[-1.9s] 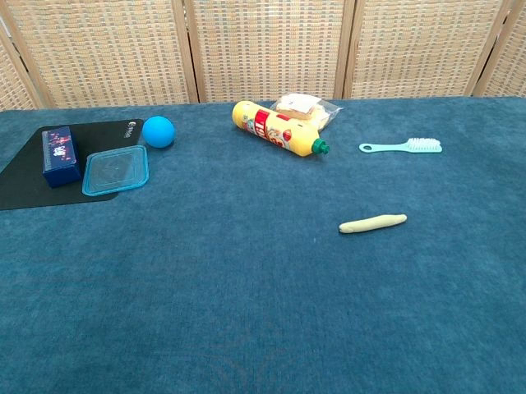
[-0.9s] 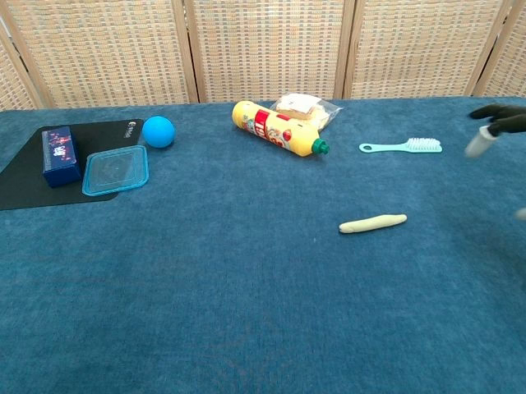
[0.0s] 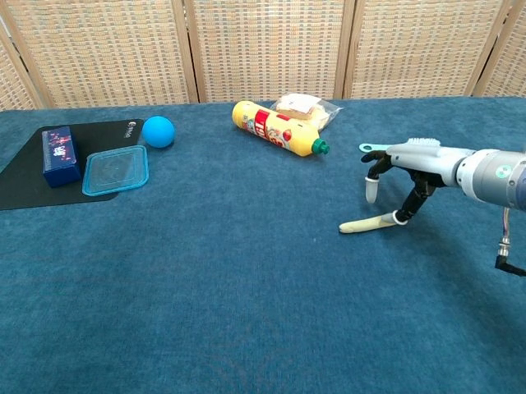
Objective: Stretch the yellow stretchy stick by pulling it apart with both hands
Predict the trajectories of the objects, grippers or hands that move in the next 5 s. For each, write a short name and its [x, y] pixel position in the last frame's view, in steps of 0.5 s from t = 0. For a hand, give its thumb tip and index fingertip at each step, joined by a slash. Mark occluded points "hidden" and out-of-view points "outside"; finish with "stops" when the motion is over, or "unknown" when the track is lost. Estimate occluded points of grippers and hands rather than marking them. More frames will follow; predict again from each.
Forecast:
yellow stretchy stick: [372, 223] [372, 223] [372, 223] [373, 223] [364, 215] [339, 194] [259, 180] [235, 178] [232, 179] [238, 182] [238, 190]
left robot hand: outside outside outside outside outside outside [37, 189]/[81, 71] [99, 186]/[139, 107] [155, 183]/[191, 137] [167, 190]/[202, 149] [180, 191]/[202, 162]
right robot hand: [383, 218]/[371, 200] [390, 228]/[379, 213] [388, 225]/[380, 214] [387, 223]/[380, 215] [379, 215]/[372, 207] [357, 198]/[351, 189] [280, 186]/[278, 179] [255, 184]/[254, 177] [252, 186]/[252, 178] [260, 188]/[259, 180] [260, 196]/[259, 188]

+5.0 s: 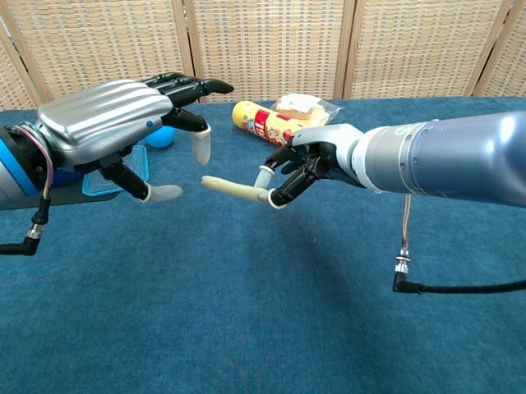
yellow stretchy stick: [238, 190] [236, 191] [234, 196] [234, 200] [235, 201] [235, 201] [240, 198] [238, 187] [233, 172] [221, 153] [221, 135]
left robot hand: [180, 191]/[202, 162] [196, 201]/[218, 176] [203, 203]/[220, 181] [208, 205]/[221, 187] [212, 206]/[220, 190] [214, 203]/[219, 189] [217, 201]/[222, 187] [183, 189]/[186, 176] [136, 171]/[137, 159] [74, 147]/[77, 137] [28, 131]/[31, 121]
right robot hand: [260, 196]/[259, 188] [259, 198]/[257, 190] [257, 203]/[256, 195] [257, 206]/[255, 197] [258, 206]/[256, 198] [257, 208]/[256, 199] [261, 203]/[260, 196] [289, 192]/[287, 186] [323, 178]/[321, 172] [360, 160]/[359, 154] [407, 145]/[406, 139]

